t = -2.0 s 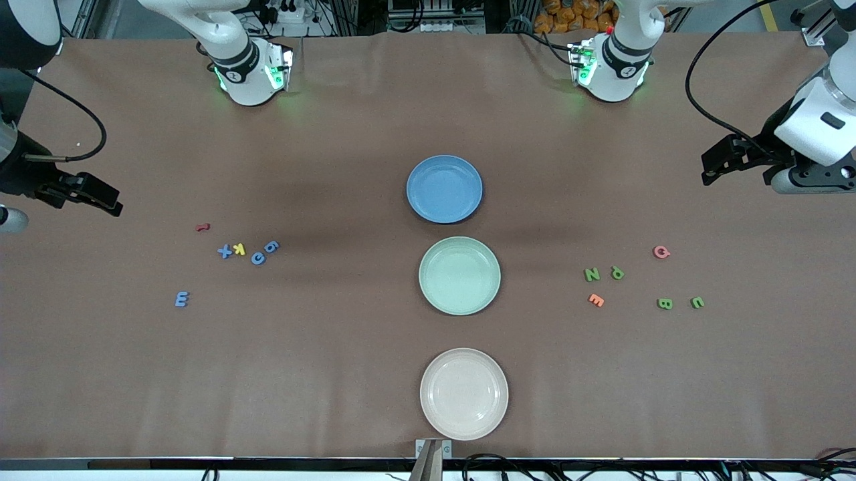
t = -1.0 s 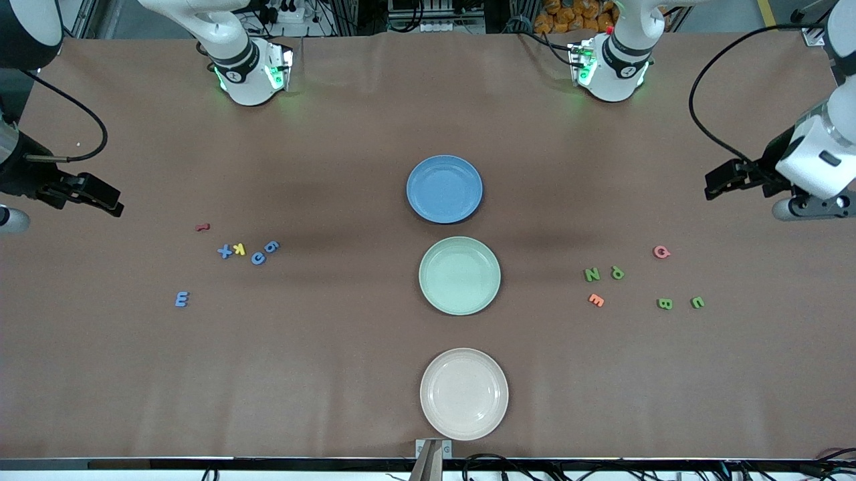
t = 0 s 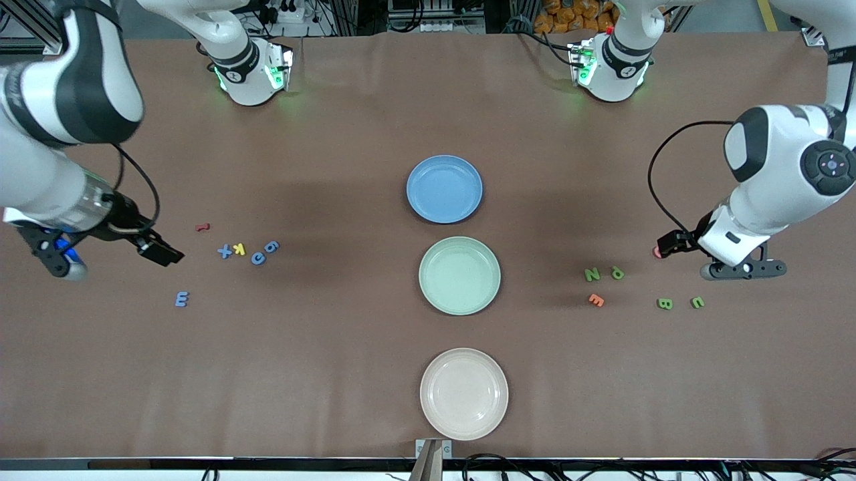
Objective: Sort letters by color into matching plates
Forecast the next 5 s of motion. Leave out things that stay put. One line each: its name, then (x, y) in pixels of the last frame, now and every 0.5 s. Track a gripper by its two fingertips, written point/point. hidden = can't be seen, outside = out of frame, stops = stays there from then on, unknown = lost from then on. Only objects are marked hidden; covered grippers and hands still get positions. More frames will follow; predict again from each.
robot's left gripper: (664, 255)/(706, 253) (658, 265)/(697, 263) (648, 265)/(685, 264) (661, 272)/(699, 271) (668, 288)/(705, 286) (655, 299)/(690, 299) (657, 299)/(689, 299) (657, 302)/(686, 303) stops
robot's right gripper: (151, 227)/(178, 257) (207, 241)/(224, 273) (232, 238)/(248, 267) (245, 240)/(259, 268) (251, 240)/(265, 268) (258, 238)/(272, 265) (265, 238)/(276, 258) (270, 244)/(276, 254) (271, 244)/(276, 251) (277, 239)/(285, 244) (305, 234)/(314, 237)

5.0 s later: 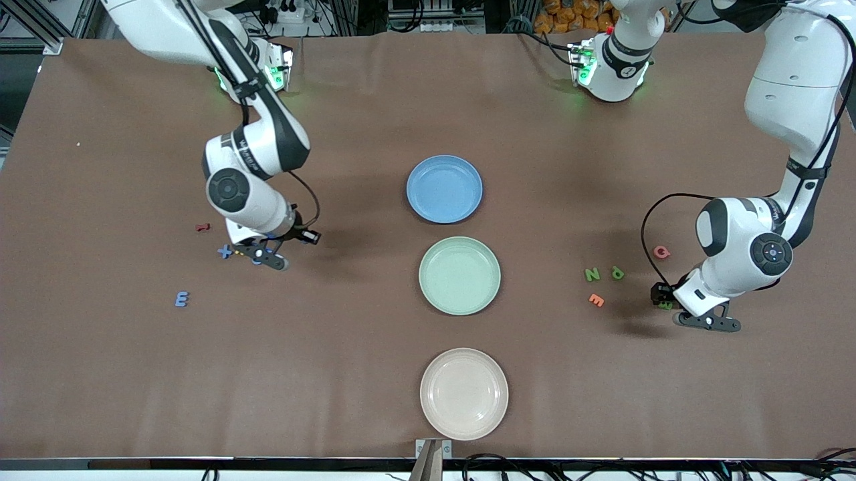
green letter B: (665, 303) (665, 304) (653, 309) (633, 318) hidden hidden hidden hidden (465, 282) stops
robot's left gripper: (656, 302)/(681, 306) (659, 304)/(672, 306) (649, 309)/(663, 311) (623, 320)/(636, 324) (538, 311)/(552, 314) (472, 282)/(486, 284) (460, 278)/(472, 278) (450, 280)/(480, 280) (490, 305)/(528, 303) (576, 316)/(618, 319) (653, 308)/(694, 318)
robot's right gripper: (303, 234)/(311, 238) (346, 218)/(355, 220) (387, 199)/(397, 200) (420, 183)/(429, 183) (414, 180)/(442, 180) (397, 189)/(432, 192) (342, 217)/(378, 225) (272, 246)/(305, 262) (238, 253)/(268, 271) (231, 254)/(257, 273) (236, 251)/(261, 269)

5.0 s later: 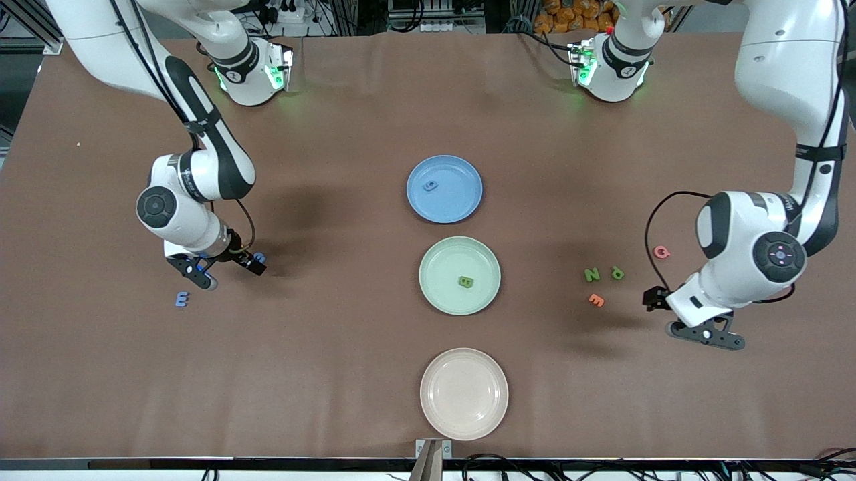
green lowercase letter u: hidden hidden hidden hidden (697, 302) (697, 304) (698, 306) (694, 317) (653, 322) hidden hidden
robot's left gripper: (650, 309)/(691, 319) (678, 300)/(713, 321) (688, 295)/(715, 325) (698, 294)/(720, 325) (697, 294)/(716, 322) (693, 294)/(710, 317) (698, 302)/(704, 311) (691, 313)/(698, 322) (652, 320)/(660, 328) (591, 312)/(600, 319) (535, 297)/(545, 302)
robot's right gripper: (236, 251)/(261, 269) (239, 249)/(263, 266) (244, 251)/(264, 265) (250, 253)/(265, 264) (253, 256)/(263, 262) (254, 256)/(263, 262) (259, 255)/(269, 260) (281, 249)/(294, 252) (336, 229)/(350, 228) (383, 206)/(396, 203) (419, 194)/(431, 189)

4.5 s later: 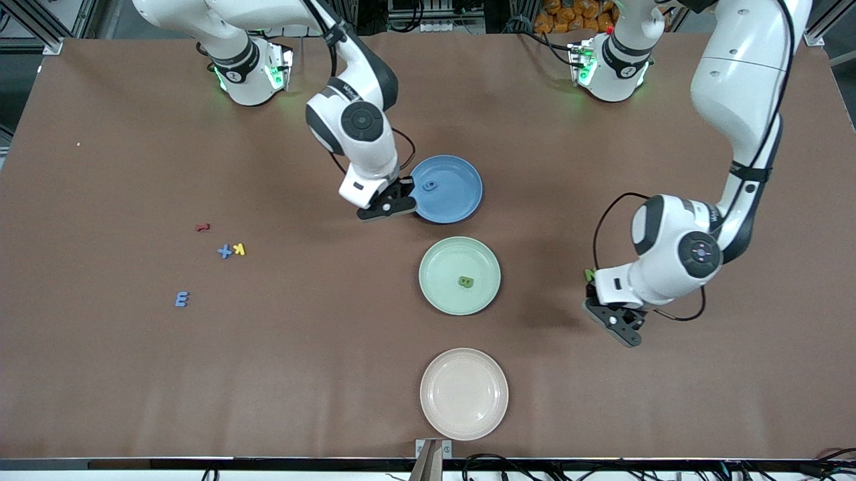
robot's left gripper: (590, 312)/(599, 319) (535, 297)/(544, 302) (497, 279)/(508, 282) (478, 266)/(489, 267) (468, 260)/(490, 260) (477, 265)/(514, 262) (544, 283)/(583, 281) (568, 282)/(606, 278) (585, 282)/(620, 275) (578, 278)/(610, 270) (579, 274)/(607, 267)
robot's right gripper: (383, 205)/(396, 202) (420, 194)/(431, 189) (422, 196)/(444, 189) (410, 200)/(443, 191) (390, 208)/(423, 197) (337, 239)/(372, 223) (258, 269)/(296, 253) (190, 278)/(231, 269) (175, 271)/(215, 274) (182, 271)/(211, 291) (187, 261)/(206, 286)

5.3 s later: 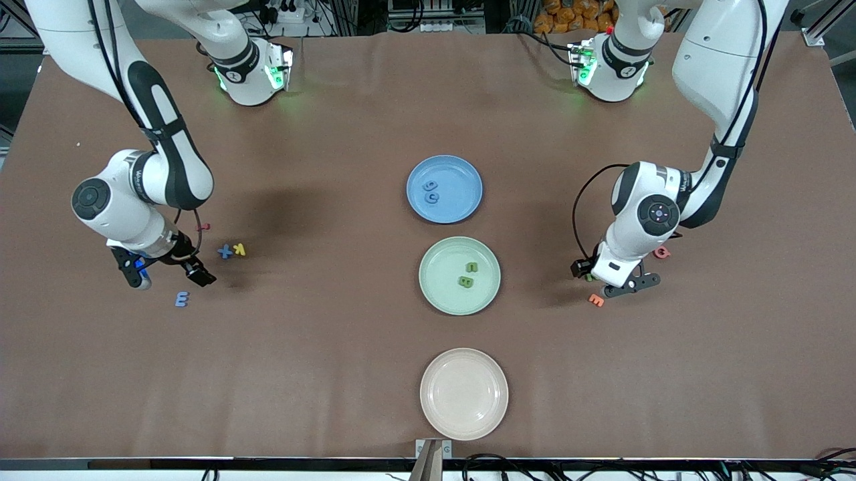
green letter N: (591, 274) (591, 274) hidden hidden hidden hidden hidden hidden hidden hidden (444, 263)
robot's left gripper: (579, 275)/(605, 268) (579, 277)/(602, 270) (586, 279)/(606, 273) (585, 280)/(605, 274) (586, 281)/(602, 277) (587, 281)/(598, 278) (580, 288)/(591, 285) (536, 285)/(548, 283) (489, 277)/(500, 274) (453, 266)/(465, 262) (434, 262)/(446, 257)
robot's right gripper: (196, 254)/(212, 280) (206, 246)/(218, 273) (211, 242)/(222, 268) (216, 242)/(227, 266) (217, 243)/(227, 265) (221, 246)/(229, 263) (223, 248)/(230, 260) (224, 248)/(230, 258) (224, 248)/(230, 257) (224, 244)/(232, 251) (220, 244)/(229, 249)

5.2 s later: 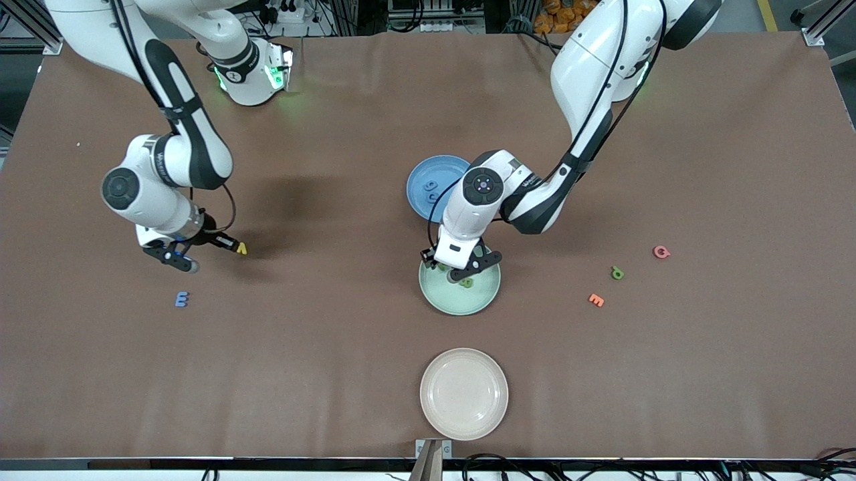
robot's left gripper: (432, 265)/(450, 257) (449, 283)/(480, 268) (504, 285)/(540, 275) (544, 282)/(582, 279) (572, 285)/(609, 285) (586, 282)/(622, 285) (597, 279)/(633, 283) (597, 275)/(632, 278) (600, 274)/(630, 277) (608, 275)/(624, 277) (613, 276)/(624, 278)
robot's right gripper: (225, 243)/(235, 248) (260, 238)/(273, 239) (307, 231)/(321, 228) (354, 219)/(366, 213) (405, 205)/(416, 197) (431, 194)/(440, 185) (417, 197)/(442, 175) (387, 207)/(417, 187) (311, 239)/(350, 225) (225, 263)/(268, 256) (141, 275)/(186, 269)

